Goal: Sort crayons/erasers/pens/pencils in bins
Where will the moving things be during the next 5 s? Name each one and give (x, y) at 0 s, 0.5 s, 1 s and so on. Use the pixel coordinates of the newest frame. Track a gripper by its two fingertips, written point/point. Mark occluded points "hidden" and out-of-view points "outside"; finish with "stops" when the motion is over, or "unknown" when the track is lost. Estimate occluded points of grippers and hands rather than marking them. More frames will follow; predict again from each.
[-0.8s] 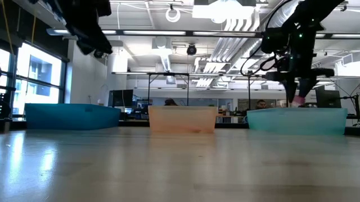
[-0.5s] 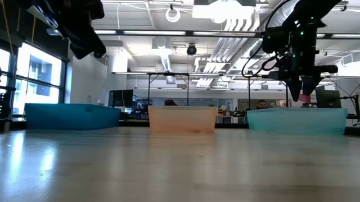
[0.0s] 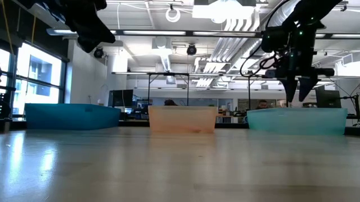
robot's left gripper: (115, 41)/(114, 39) (120, 25)/(120, 24) (109, 19)/(109, 18) (99, 16)/(99, 16) (86, 16)/(86, 16) (86, 31)/(86, 31) (92, 36)/(92, 36) stops
robot's right gripper: (292, 102)/(301, 101) (278, 94)/(289, 95) (250, 70)/(259, 73) (230, 52)/(238, 59) (216, 30)/(224, 40) (219, 14)/(225, 27) outside (266, 18)/(266, 31) (269, 40)/(267, 53) (274, 42)/(271, 54) (278, 44)/(274, 57)

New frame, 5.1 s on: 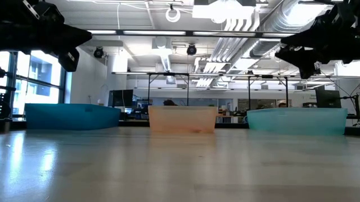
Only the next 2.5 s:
robot's right gripper: (280, 43)/(275, 55) (276, 51)/(273, 62) stops

